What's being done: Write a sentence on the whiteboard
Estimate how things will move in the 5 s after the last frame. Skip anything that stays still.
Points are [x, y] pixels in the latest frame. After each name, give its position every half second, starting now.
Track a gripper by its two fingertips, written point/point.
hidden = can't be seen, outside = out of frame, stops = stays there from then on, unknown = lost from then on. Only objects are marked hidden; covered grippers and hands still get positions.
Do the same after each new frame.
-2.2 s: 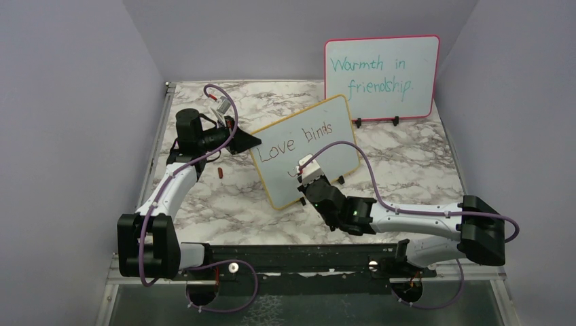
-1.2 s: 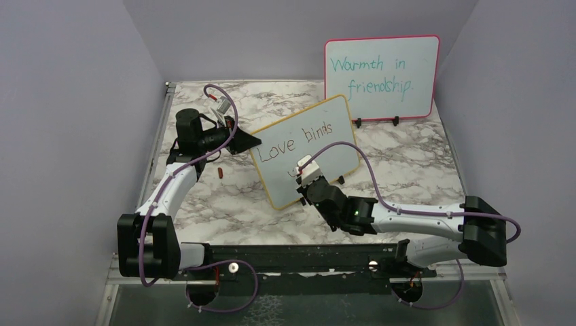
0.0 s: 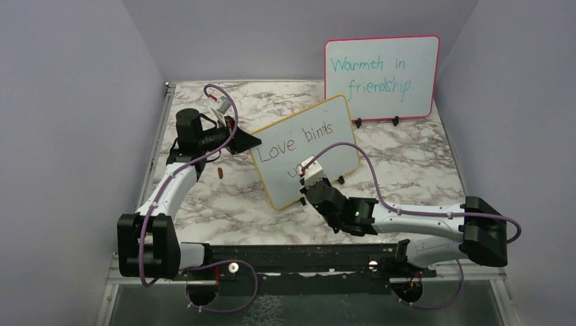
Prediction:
white marker: [303, 178] [304, 179] [304, 180] [309, 178] [319, 173] stops
robot's right gripper: [309, 180]/[312, 178] [310, 182]/[312, 180] [308, 184]/[310, 182] [308, 182]/[311, 180] [320, 176]/[323, 174] [321, 171]/[324, 169] [322, 169]/[324, 167] [321, 169]/[323, 167] [320, 169]/[322, 167] [318, 171]/[321, 169] [319, 174]/[322, 172]

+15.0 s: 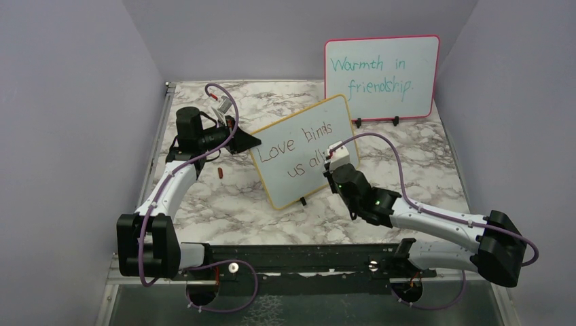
white marker: [328, 164] [331, 161] [333, 162] [332, 161] [344, 160] [355, 158] [366, 155] [372, 153] stops
robot's left gripper: [259, 140]/[259, 140] [259, 140]/[259, 140] [259, 140]/[259, 140] [259, 140]/[259, 140] [258, 139]/[259, 140] [246, 132]/[257, 135] [208, 134]/[231, 128] [205, 164]/[226, 155] [213, 173]/[224, 169] [217, 171]/[222, 169] [218, 171]/[221, 170]
robot's right gripper: [331, 169]/[333, 168] [333, 165]/[336, 164] [335, 164]/[338, 163] [335, 164]/[337, 163] [343, 161]/[346, 160] [355, 158]/[358, 157] [365, 155]/[369, 154] [372, 154]/[375, 153] stops

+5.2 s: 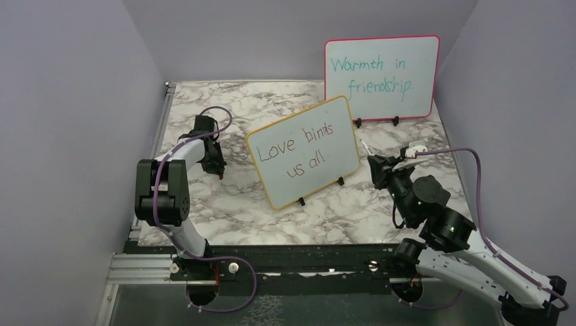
white marker: [371, 155] [346, 160] [324, 154] [307, 148] [302, 143] [301, 142] [301, 141] [301, 141] [302, 139] [305, 137] [308, 136]
red marker cap: [220, 174] [222, 163] [231, 141] [245, 123] [264, 117] [272, 118] [276, 119] [280, 121] [284, 121] [289, 120] [292, 120]
robot's left gripper: [220, 172]/[222, 171] [222, 162]/[224, 161] [221, 137]/[222, 135] [245, 115]/[246, 114] [261, 113]/[262, 112] [268, 112]/[269, 111] [272, 114]/[273, 113] [276, 116]/[277, 115] [280, 116]/[280, 115] [288, 117]/[289, 116] [279, 122]/[286, 119]
robot's right gripper: [370, 155]/[373, 154] [347, 160]/[349, 159] [321, 157]/[323, 155] [307, 150]/[309, 147] [302, 145]/[304, 143] [300, 144]/[303, 141] [300, 144]/[302, 142] [300, 144]/[302, 141] [301, 141]/[304, 139] [303, 136]/[305, 134] [308, 138]/[311, 136]

